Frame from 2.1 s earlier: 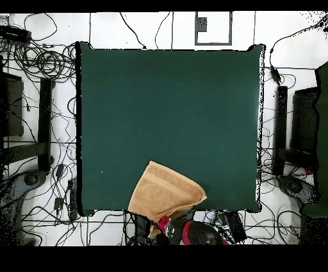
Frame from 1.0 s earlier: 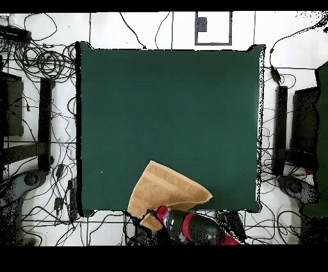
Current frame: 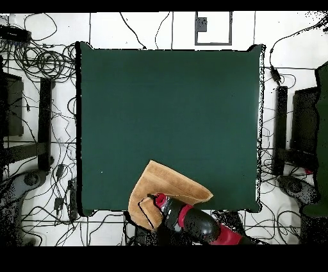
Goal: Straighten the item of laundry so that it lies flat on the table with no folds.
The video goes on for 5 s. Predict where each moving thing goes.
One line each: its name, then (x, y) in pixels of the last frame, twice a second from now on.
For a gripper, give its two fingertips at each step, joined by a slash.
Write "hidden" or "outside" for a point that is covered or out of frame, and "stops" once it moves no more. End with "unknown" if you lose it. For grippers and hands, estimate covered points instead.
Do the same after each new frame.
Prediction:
orange towel: (161, 195) (161, 194) (160, 194) (160, 193) (160, 193) (159, 192) (159, 191) (158, 189) (158, 188) stops
gripper: (150, 196)/(150, 196) (150, 191)/(150, 191) (154, 187)/(154, 187) (154, 185)/(154, 185) (149, 185)/(149, 185) (143, 181)/(143, 181) (143, 180)/(143, 180) (139, 177)/(139, 177) (135, 177)/(135, 177) (137, 174)/(137, 174) (142, 168)/(142, 168)

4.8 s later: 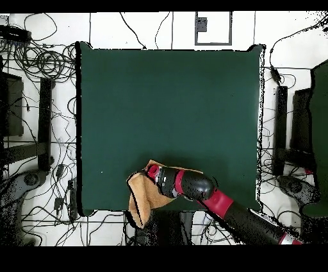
orange towel: (159, 187) (160, 185) (161, 181) (161, 179) (161, 177) (159, 175) (157, 174) stops
gripper: (139, 171)/(139, 171) (147, 161)/(147, 161) (154, 153)/(154, 153) (155, 152)/(155, 152) (155, 149)/(155, 149) (155, 146)/(155, 146) (154, 143)/(154, 143) (154, 142)/(154, 142) (155, 142)/(155, 142) stops

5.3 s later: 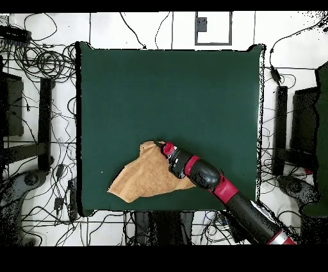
orange towel: (155, 172) (155, 169) (155, 167) (156, 165) (156, 164) (158, 158) (159, 153) (161, 150) (164, 145) (168, 139) (170, 136)
gripper: (156, 142)/(156, 142) (157, 139)/(157, 139) (160, 137)/(160, 137) (161, 136)/(161, 136) (162, 134)/(162, 134) (170, 130)/(170, 130) (177, 124)/(177, 124) (178, 123)/(178, 123) (183, 119)/(183, 119) (189, 116)/(189, 116) (192, 114)/(192, 114)

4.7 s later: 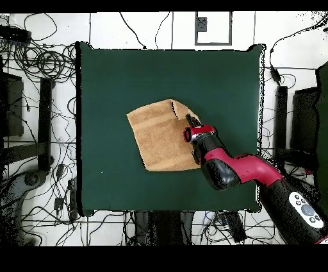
orange towel: (169, 138) (171, 135) (174, 132) (176, 130) (178, 132) (177, 132) (177, 132) (179, 131) (185, 122) (189, 115) (191, 116)
gripper: (191, 115)/(191, 115) (194, 113)/(194, 113) (199, 113)/(199, 113) (200, 113)/(200, 113) (201, 123)/(201, 123) (194, 125)/(194, 125) (198, 123)/(198, 123) (203, 117)/(203, 117) (209, 107)/(209, 107) (209, 101)/(209, 101) (208, 116)/(211, 117)

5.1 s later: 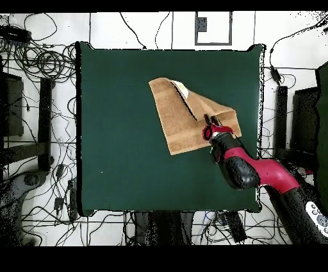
gripper: (207, 118)/(211, 118) (196, 122)/(203, 123) (191, 122)/(198, 123) (177, 121)/(184, 122) (167, 109)/(176, 111) (171, 102)/(180, 104) (185, 109)/(195, 113) (195, 107)/(205, 111) (192, 102)/(202, 104) (188, 98)/(198, 99) (196, 97)/(206, 97)

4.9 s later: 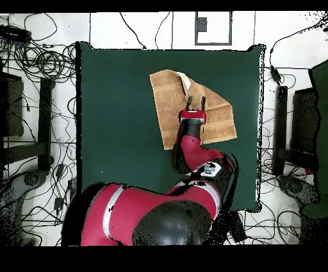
orange towel: (189, 111) (189, 111) (189, 111) (189, 110) (189, 110) (189, 110) (192, 109) (195, 109) (197, 109) (198, 109) (199, 107)
gripper: (194, 97)/(204, 98) (193, 99)/(202, 97) (192, 97)/(201, 93) (192, 84)/(202, 83) (172, 78)/(182, 78) (165, 86)/(174, 85) (175, 87)/(184, 85) (184, 87)/(193, 86) (185, 87)/(194, 85) (187, 85)/(196, 83) (189, 82)/(199, 80)

